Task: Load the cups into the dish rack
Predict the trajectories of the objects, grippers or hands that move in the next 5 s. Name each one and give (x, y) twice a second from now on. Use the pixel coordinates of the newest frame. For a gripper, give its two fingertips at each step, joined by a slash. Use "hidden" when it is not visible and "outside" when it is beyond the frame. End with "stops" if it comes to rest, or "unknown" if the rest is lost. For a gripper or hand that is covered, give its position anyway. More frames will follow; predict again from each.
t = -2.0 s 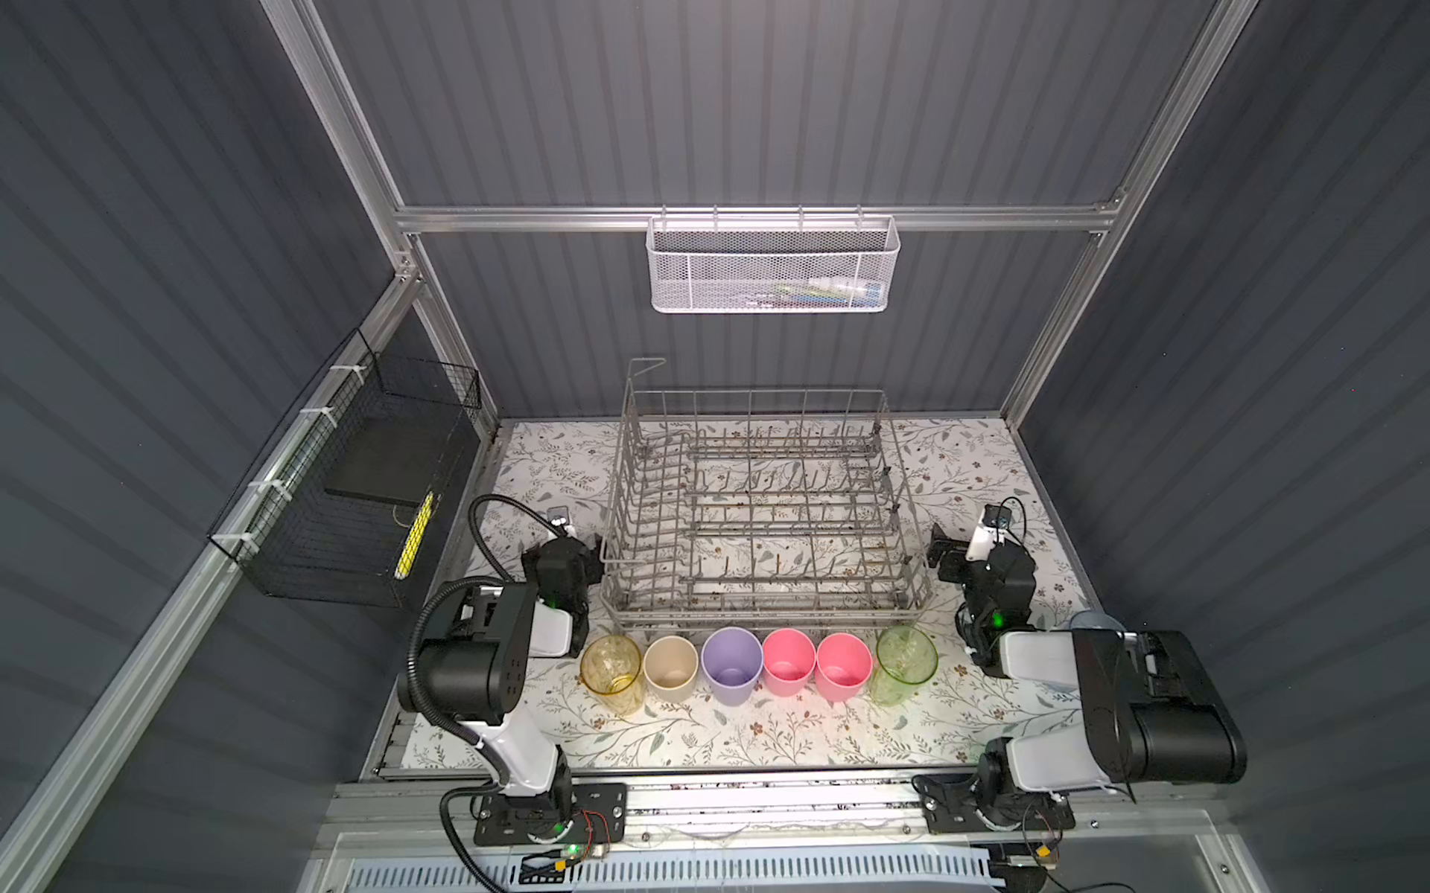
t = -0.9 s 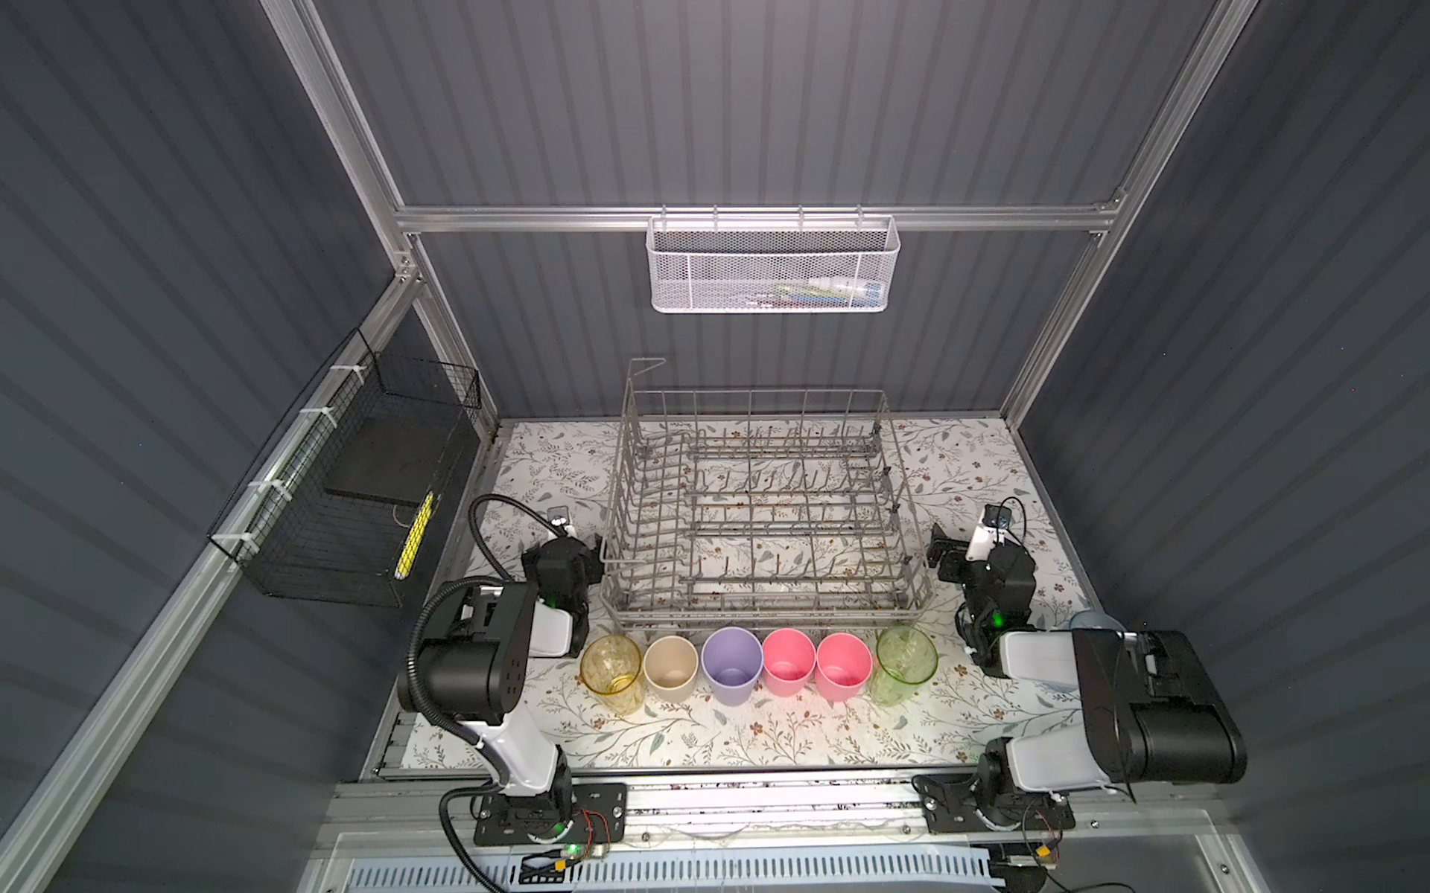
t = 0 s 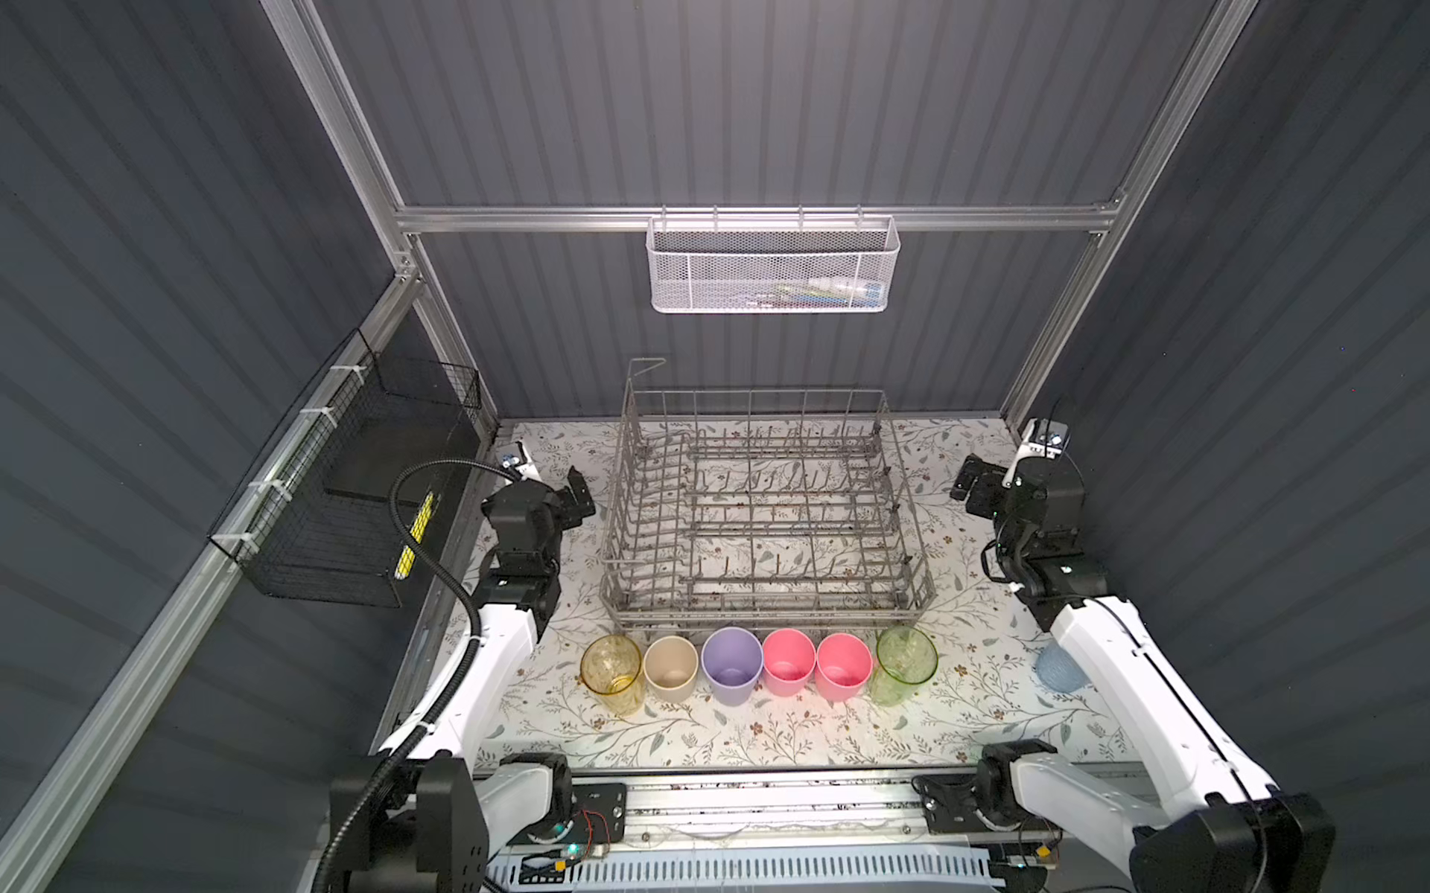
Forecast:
translucent blue cup: (1079, 654) (1079, 654) (1079, 654) (1079, 654) (1079, 654) (1079, 657) (1079, 659) (1077, 662) (1077, 651) (1073, 594) (995, 512)
robot's left gripper: (513, 487)/(573, 470) (528, 466)/(586, 449) (544, 468)/(600, 454) (552, 467)/(607, 453) (562, 473)/(614, 459) (562, 472)/(614, 458) (562, 472)/(614, 457) (561, 472)/(614, 457) (562, 472)/(614, 458) (569, 469)/(621, 457) (595, 432)/(640, 431)
robot's right gripper: (975, 456)/(1041, 473) (1041, 524)/(1113, 552) (1056, 572)/(1122, 606) (1065, 582)/(1126, 624) (1047, 600)/(1096, 642) (1048, 600)/(1085, 632) (1050, 607)/(1077, 630) (1056, 615)/(1068, 626) (1062, 618)/(1066, 621) (1074, 569)/(1077, 571) (1000, 493)/(1003, 494)

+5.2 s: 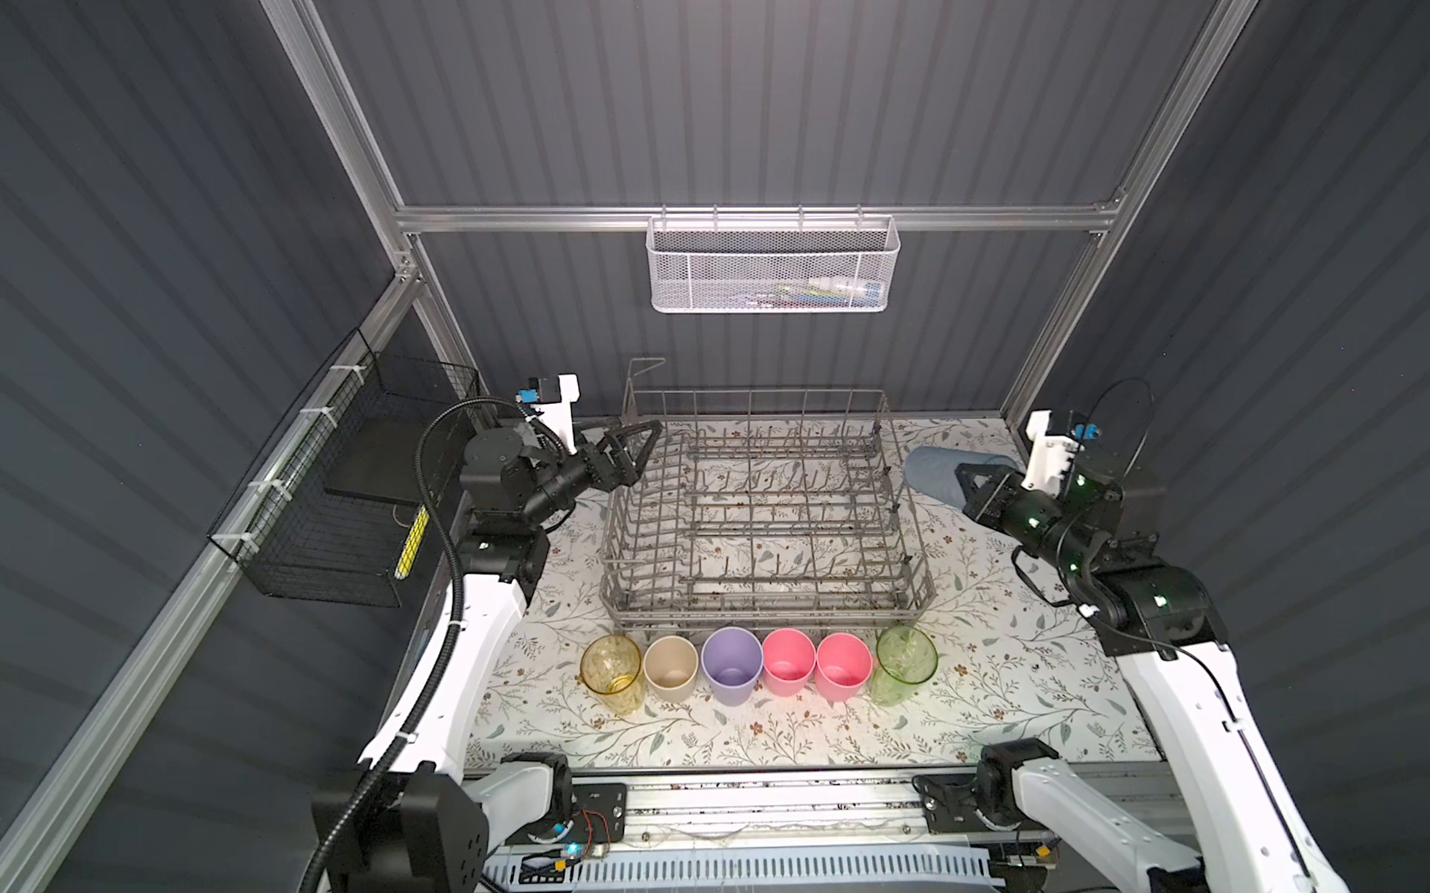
translucent blue cup: (956, 478) (838, 440) (812, 450) (791, 459) (789, 463) (789, 464) (790, 464) (790, 461) (799, 451) (827, 454) (824, 471)
robot's left gripper: (622, 421)/(660, 425) (698, 425)/(721, 437) (736, 441)/(751, 460) (753, 450)/(765, 469) (762, 454)/(772, 473) (765, 455)/(772, 471) (766, 457)/(774, 474) (764, 452)/(773, 469) (766, 433)/(779, 450) (805, 438)/(827, 456) (804, 453)/(832, 472)
robot's right gripper: (958, 468)/(960, 469) (864, 436)/(864, 436) (831, 453)/(831, 454) (826, 455)/(825, 456) (823, 460)/(822, 460) (823, 461)/(823, 462) (826, 460)/(822, 461) (860, 459)/(858, 461) (924, 467)/(933, 472) (954, 490)/(969, 496) (960, 500)/(976, 507)

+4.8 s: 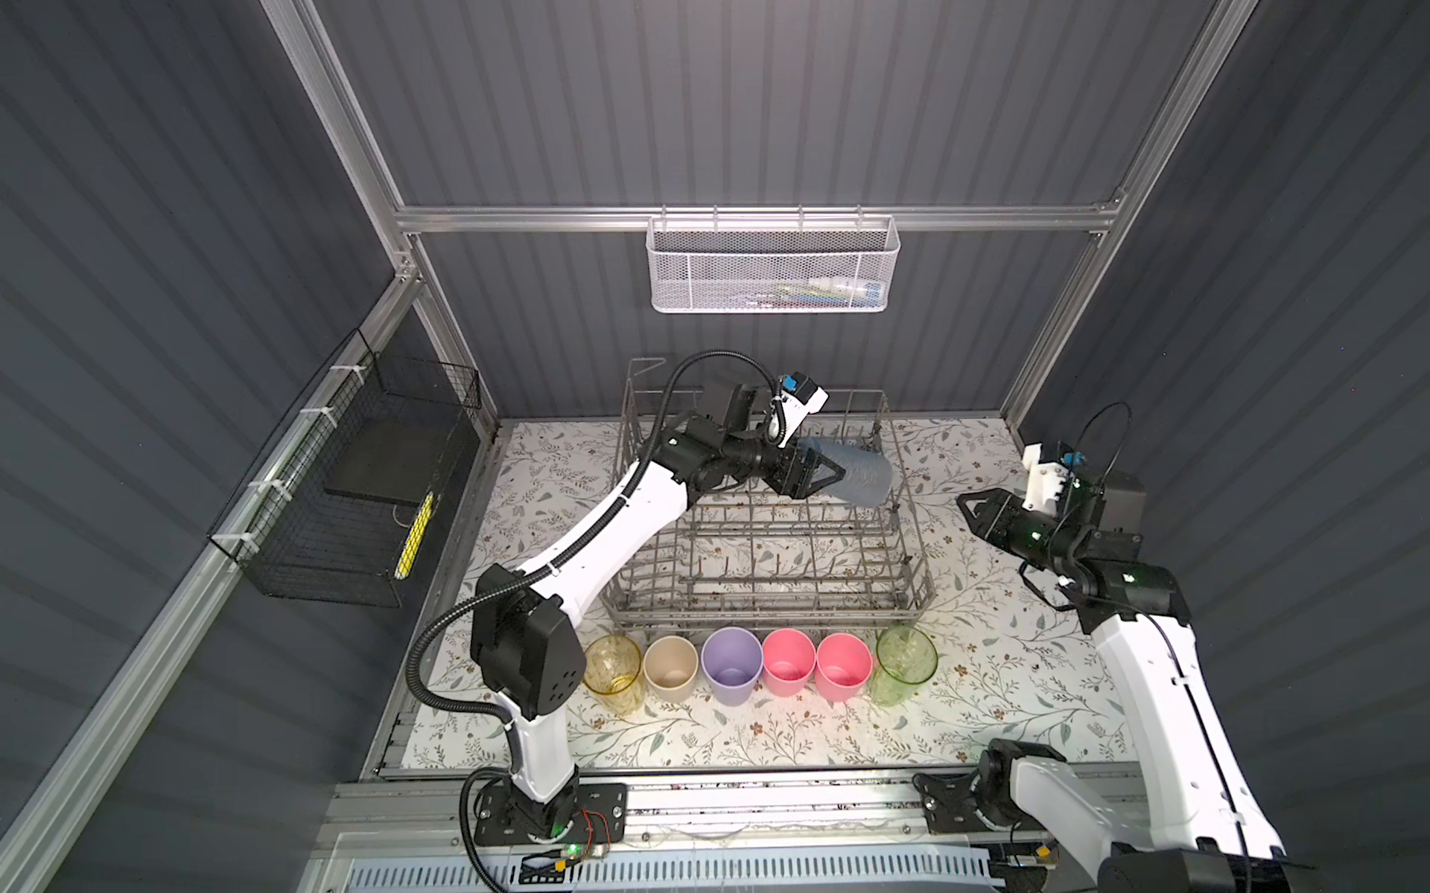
translucent blue cup: (845, 471) (794, 470) (743, 469) (708, 470) (708, 487) (708, 505) (714, 509) (709, 512) (710, 515) (712, 509) (715, 501)
robot's left gripper: (812, 452)/(839, 471) (774, 453)/(807, 473) (719, 451)/(756, 469) (680, 451)/(719, 466) (679, 466)/(716, 482) (687, 485)/(723, 501) (695, 487)/(730, 503) (692, 487)/(727, 503) (691, 487)/(730, 505) (688, 478)/(737, 500) (685, 450)/(737, 472)

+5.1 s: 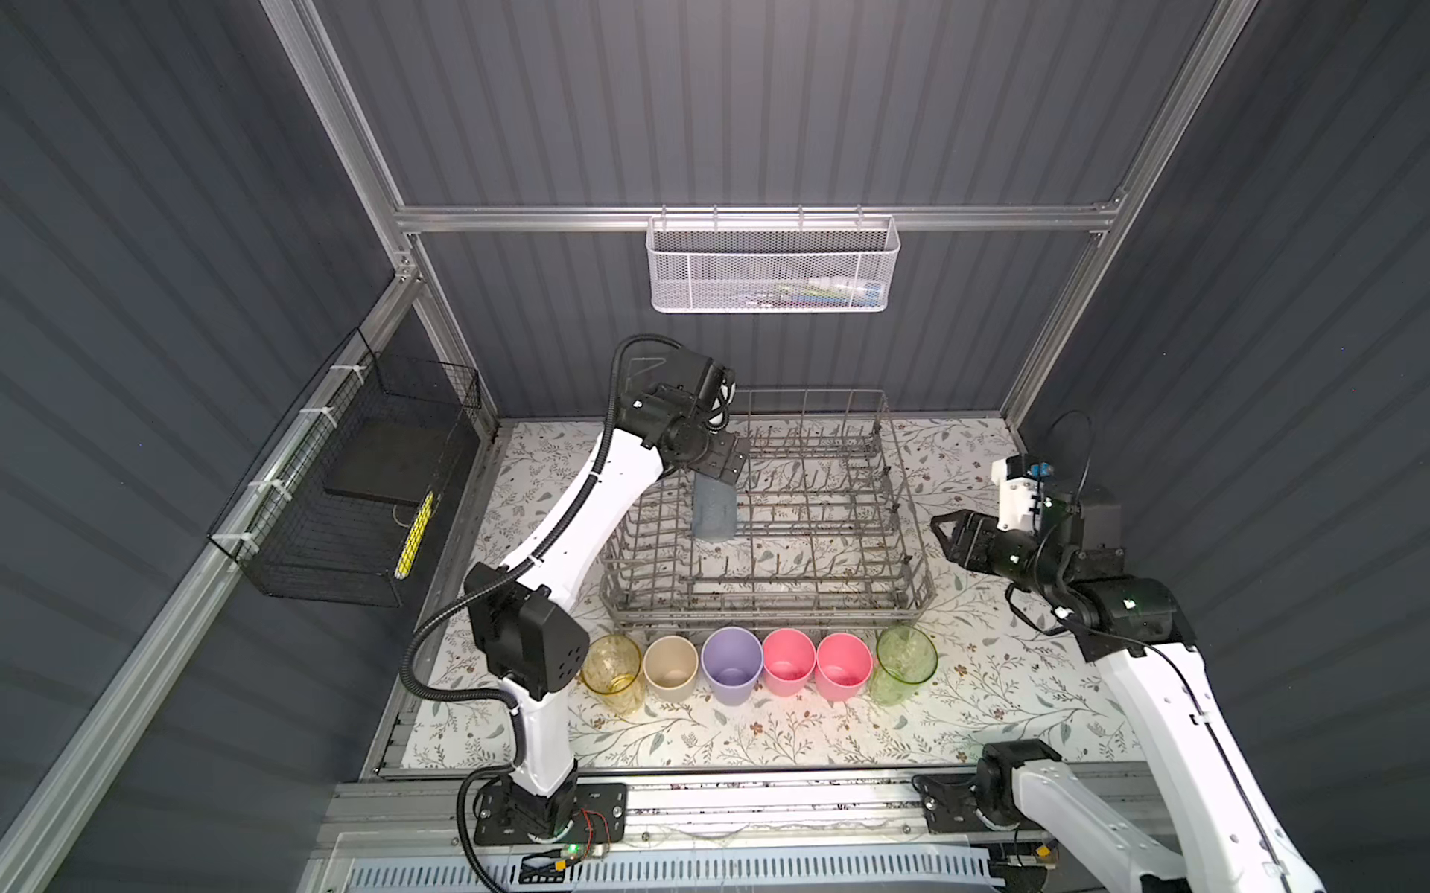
translucent green cup: (900, 663) (900, 663) (900, 664) (900, 665) (902, 662) (905, 656) (917, 641) (934, 607) (923, 540) (878, 521) (833, 502)
robot's left gripper: (683, 442)/(737, 463) (678, 417)/(735, 436) (678, 418)/(736, 436) (679, 421)/(737, 439) (680, 422)/(737, 440) (680, 427)/(737, 445) (676, 427)/(734, 445) (681, 429)/(738, 447) (703, 435)/(757, 453) (746, 444)/(789, 469) (774, 455)/(799, 488)
robot's right gripper: (933, 520)/(961, 525) (891, 594)/(921, 590) (873, 643)/(894, 637) (866, 651)/(882, 647) (877, 648)/(880, 647) (887, 648)/(890, 648) (903, 639)/(905, 638) (933, 597)/(936, 597) (917, 541)/(920, 541) (863, 500)/(864, 500) (844, 487)/(844, 487)

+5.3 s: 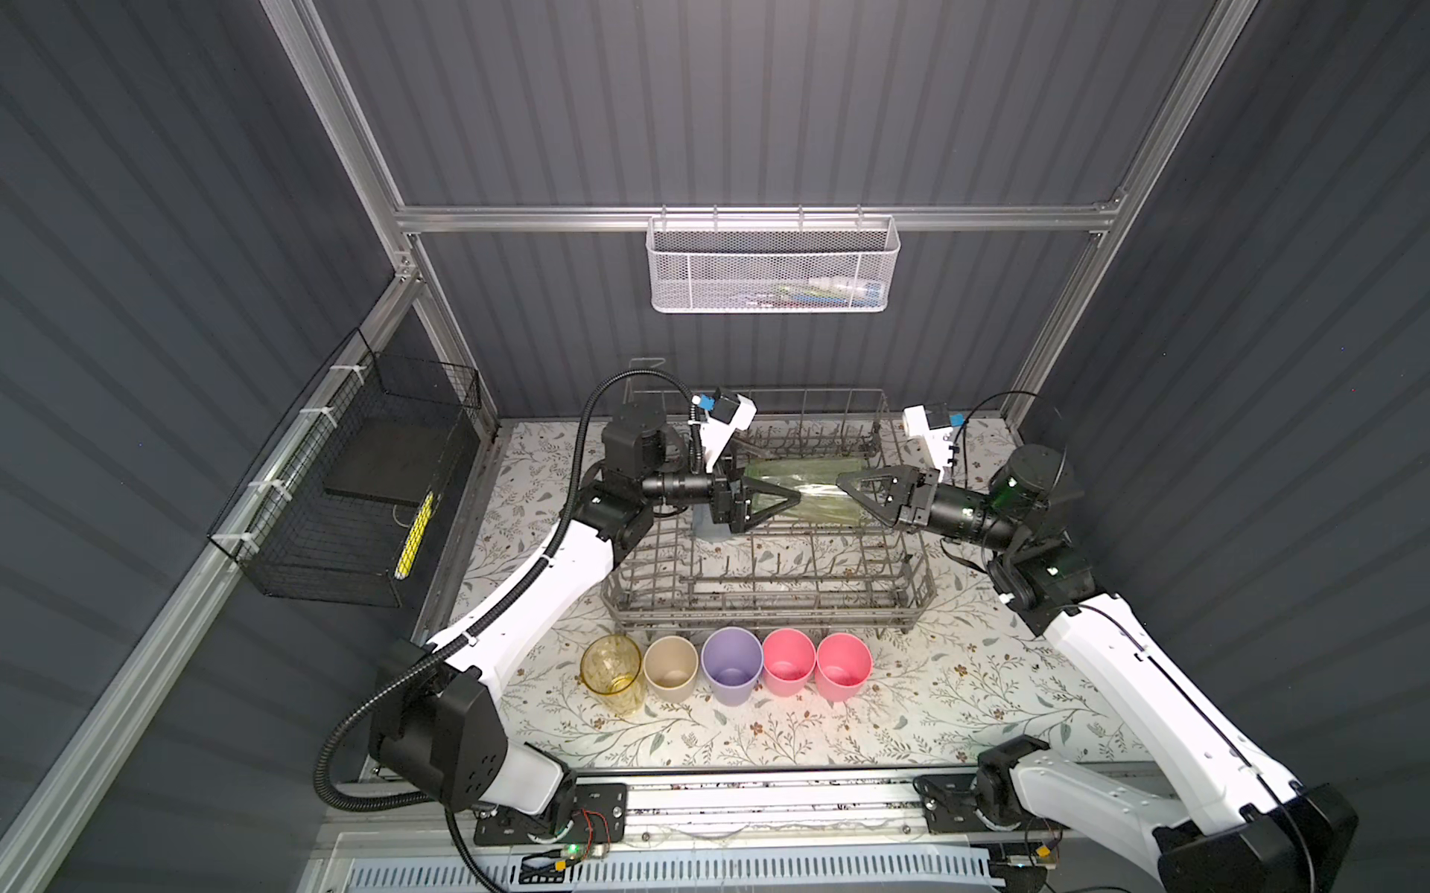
translucent green cup: (807, 491) (800, 487) (796, 487) (794, 487) (792, 486) (791, 484) (788, 486) (782, 482) (770, 475) (751, 481) (725, 503)
robot's left gripper: (781, 461)/(798, 497) (786, 464)/(794, 498) (785, 462)/(792, 496) (786, 465)/(792, 498) (785, 466)/(788, 493) (784, 466)/(788, 492) (779, 469)/(783, 495) (765, 460)/(771, 487) (748, 455)/(765, 477) (723, 466)/(750, 480) (692, 490)/(726, 499)
robot's right gripper: (838, 485)/(838, 485) (836, 483)/(836, 483) (833, 481)/(833, 481) (833, 481)/(833, 481) (831, 482)/(830, 482) (831, 481)/(830, 482) (841, 477)/(838, 478) (877, 479)/(880, 480) (896, 508)/(906, 510) stops

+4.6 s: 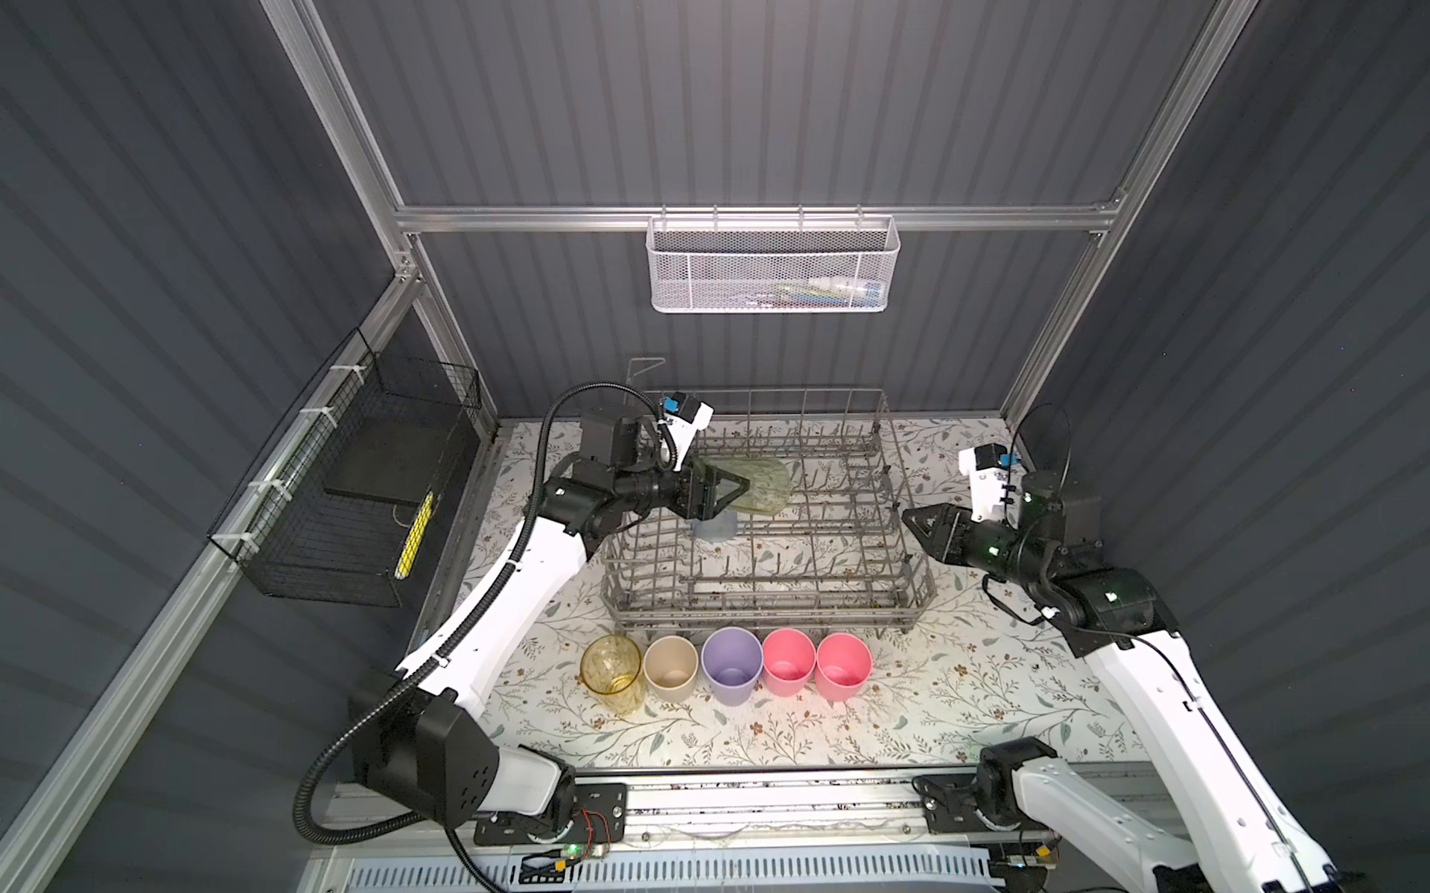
translucent green cup: (746, 484) (721, 505) (704, 518) (705, 525) (709, 532) (711, 534) (708, 536) (706, 548) (709, 558) (711, 567) (711, 571)
robot's left gripper: (716, 471)/(745, 484) (685, 489)/(721, 498) (667, 504)/(705, 512) (671, 514)/(708, 521) (681, 519)/(718, 527) (683, 522)/(720, 531) (676, 516)/(714, 528) (674, 529)/(713, 542) (687, 537)/(724, 550) stops

